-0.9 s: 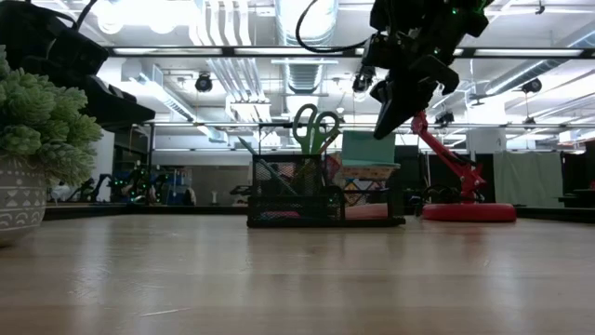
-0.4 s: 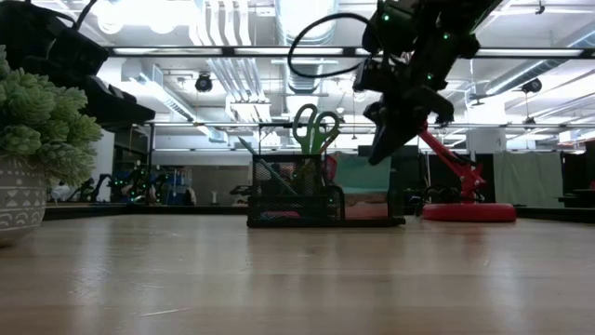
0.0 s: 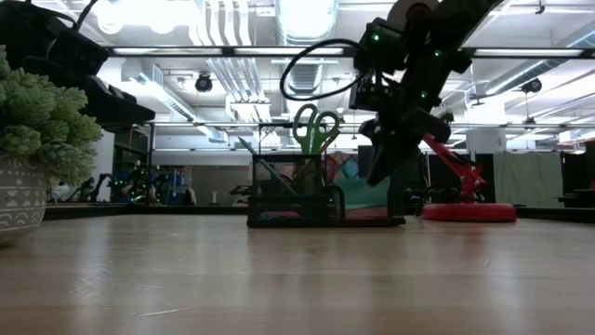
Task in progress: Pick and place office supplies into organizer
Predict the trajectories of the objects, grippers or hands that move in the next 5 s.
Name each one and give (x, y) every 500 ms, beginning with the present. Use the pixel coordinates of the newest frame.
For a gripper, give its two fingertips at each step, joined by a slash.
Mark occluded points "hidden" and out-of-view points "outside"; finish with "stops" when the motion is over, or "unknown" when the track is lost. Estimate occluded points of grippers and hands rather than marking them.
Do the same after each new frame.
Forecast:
robot's left gripper: (148, 122)/(148, 122) (148, 122)/(148, 122) (148, 122)/(148, 122) (148, 122)/(148, 122) (149, 122)/(149, 122) (149, 119)/(149, 119) (150, 120)/(150, 120) (154, 108)/(154, 108) (142, 82)/(142, 82) stops
robot's right gripper: (370, 182)/(370, 182) (368, 203)/(368, 203) (369, 204)/(369, 204) (368, 199)/(364, 198) (343, 115)/(341, 118) (409, 99)/(409, 100) (451, 82)/(450, 82) (468, 85)/(468, 85) stops

